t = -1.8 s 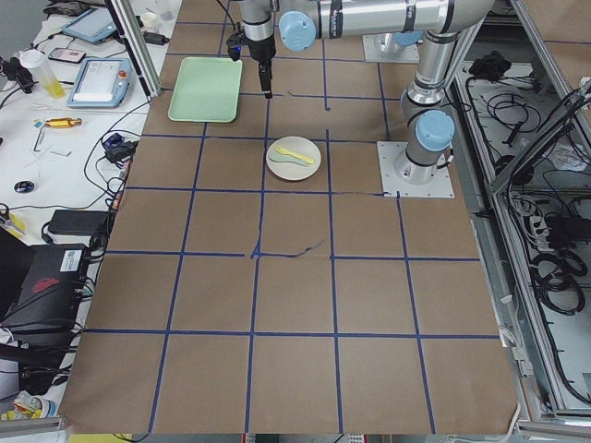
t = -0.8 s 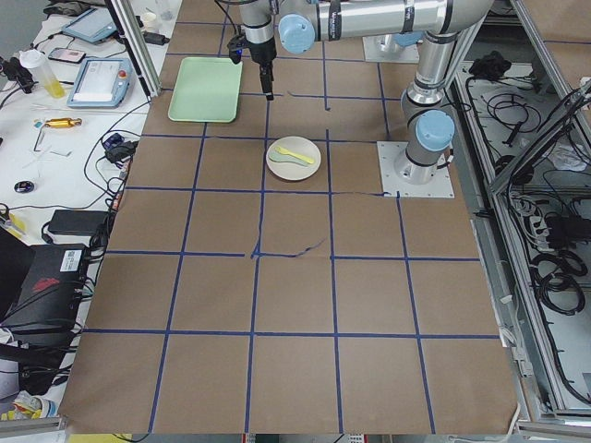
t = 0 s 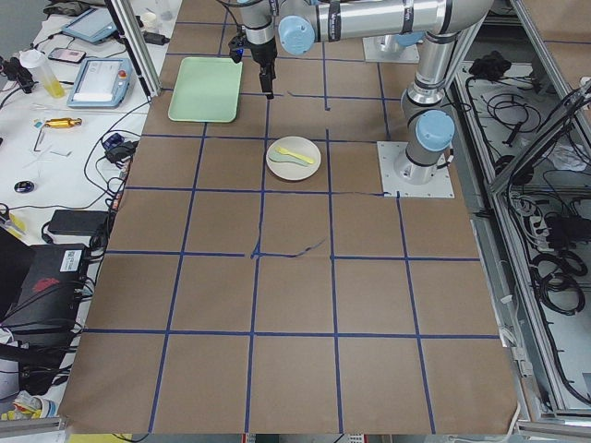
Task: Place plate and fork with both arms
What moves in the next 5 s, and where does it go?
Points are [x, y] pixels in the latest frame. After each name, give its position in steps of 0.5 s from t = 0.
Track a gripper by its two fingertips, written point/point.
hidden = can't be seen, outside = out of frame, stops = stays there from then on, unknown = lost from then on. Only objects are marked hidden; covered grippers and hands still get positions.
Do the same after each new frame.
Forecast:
robot's left gripper: [271, 99]/[272, 81] [271, 101]/[273, 82] [271, 101]/[273, 83] [271, 102]/[273, 83] [267, 106]/[271, 88] [270, 139]/[272, 119] [275, 166]/[275, 145] [279, 176]/[281, 155] [285, 181]/[287, 160] [287, 184]/[290, 165] [286, 182]/[288, 173]

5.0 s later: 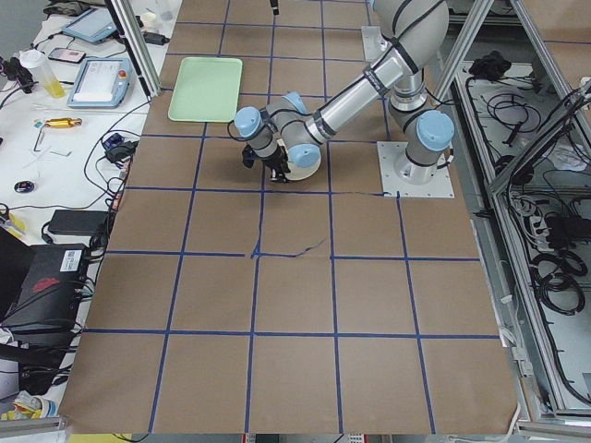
white round plate: [294, 158] [286, 155] [279, 151] [267, 138] [254, 123] [231, 102] [215, 89] [209, 87] [211, 87] stops
robot's left gripper: [286, 183]/[288, 172] [285, 179]/[285, 177] [274, 173]/[274, 172] [269, 165]/[269, 164] [256, 144]/[256, 143] [239, 120]/[238, 119] [221, 111]/[221, 110] [212, 106]/[212, 106] [209, 106]/[209, 105] [217, 105]/[217, 104] [220, 104]/[220, 102]

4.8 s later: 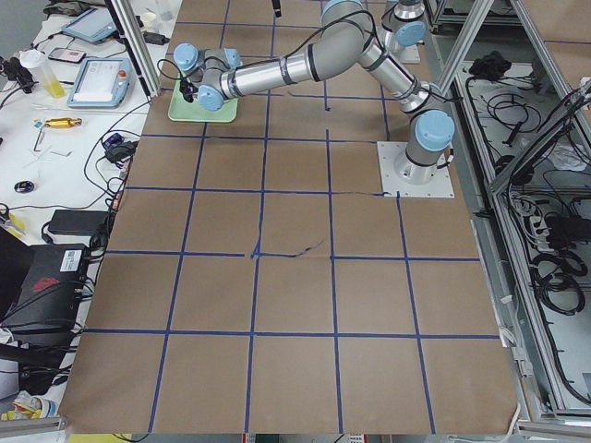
robot's left gripper: [221, 104]/[220, 103] [221, 105]/[218, 94] [224, 114]/[222, 96] [225, 116]/[224, 98] [227, 122]/[226, 104] [227, 126]/[226, 108] [227, 129]/[226, 112] [228, 132]/[228, 115] stops
robot's right gripper: [278, 18]/[277, 5] [276, 17]/[275, 4] [265, 20]/[263, 8] [250, 32]/[246, 19] [235, 49]/[232, 37] [229, 64]/[225, 52] [223, 73]/[219, 62] [221, 77]/[218, 69] [221, 83]/[217, 76] [219, 86]/[216, 80] [217, 86]/[214, 80]

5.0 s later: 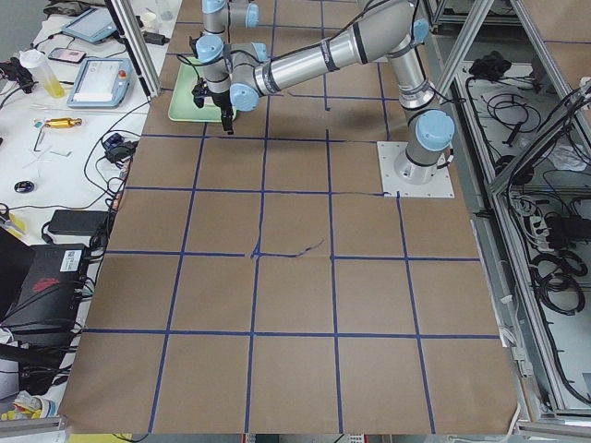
robot's right gripper: [218, 86]/[215, 80] [213, 83]/[210, 77] [213, 83]/[211, 78] [214, 85]/[212, 80] [215, 87]/[213, 82] [217, 84]/[216, 82] [216, 75]/[215, 72] [212, 60]/[211, 57] [216, 62]/[216, 60] [214, 69]/[214, 67] [212, 63]/[212, 56]

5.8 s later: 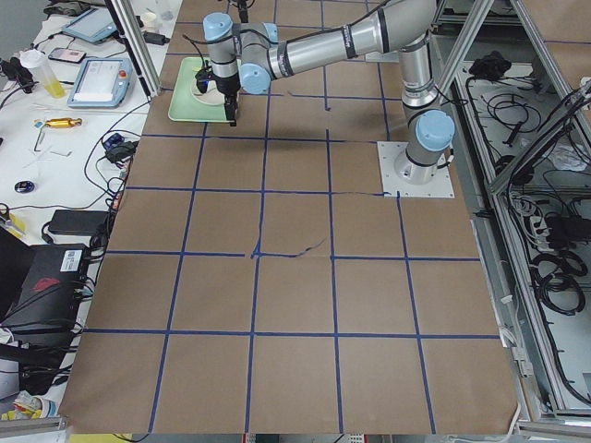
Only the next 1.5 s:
robot's left gripper: [234, 126]/[235, 109] [252, 115]/[253, 100] [267, 98]/[268, 81] [279, 86]/[279, 68]
robot's right gripper: [247, 34]/[245, 24] [270, 12]/outside [274, 6]/outside [275, 6]/outside

